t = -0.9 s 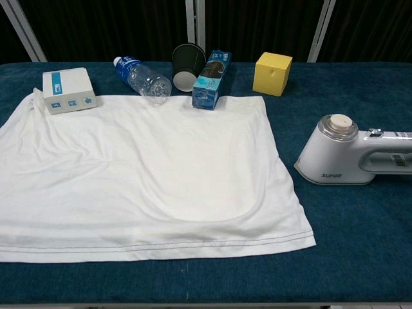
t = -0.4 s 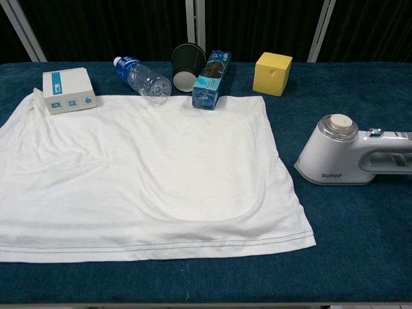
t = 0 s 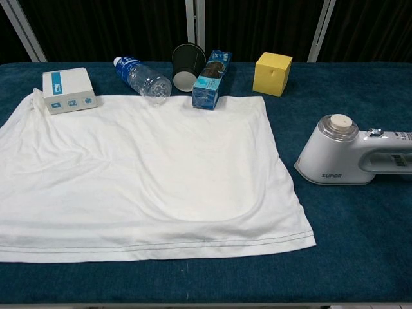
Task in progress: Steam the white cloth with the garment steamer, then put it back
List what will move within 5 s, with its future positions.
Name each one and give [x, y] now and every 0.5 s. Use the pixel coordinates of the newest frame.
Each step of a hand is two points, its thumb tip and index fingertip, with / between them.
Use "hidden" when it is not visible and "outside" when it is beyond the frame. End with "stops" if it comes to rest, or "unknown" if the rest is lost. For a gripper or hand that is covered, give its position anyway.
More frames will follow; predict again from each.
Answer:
white garment steamer: [357, 153] [357, 153] [357, 153] [357, 153] [359, 154] [355, 154] [348, 122] [314, 75] [279, 105] [247, 135] [229, 174]
left robot hand: outside outside outside outside outside outside outside [46, 154]/[78, 129] [65, 159]/[94, 142] [76, 163]/[104, 151] [76, 165]/[103, 152]
right robot hand: outside [388, 162]/[378, 138] [386, 169]/[377, 140] [386, 178]/[380, 154] [386, 192]/[381, 165] [373, 189]/[379, 164] [358, 146]/[368, 131] [319, 100]/[330, 82] [285, 126]/[292, 109] [255, 153]/[258, 136] [243, 190]/[241, 169]

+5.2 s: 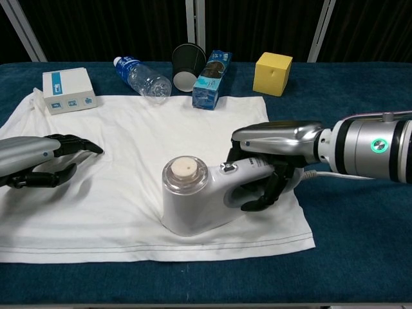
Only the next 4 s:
white garment steamer: [225, 192] [227, 176] [236, 152] [250, 121] [240, 145] [274, 109] [317, 101] [355, 142] [355, 142]
left robot hand: [75, 165]/[102, 152] [77, 165]/[104, 152] [76, 164]/[103, 152] [74, 163]/[101, 150] [75, 163]/[102, 150] [72, 158]/[101, 144] [47, 139]/[76, 119] [0, 113]/[26, 82] outside
right robot hand: [241, 208]/[236, 184] [243, 192]/[239, 172] [246, 167]/[247, 151] [257, 139]/[263, 124] [250, 163]/[253, 146] [279, 128]/[285, 114] [323, 124]/[331, 109] [372, 169]/[379, 150] outside

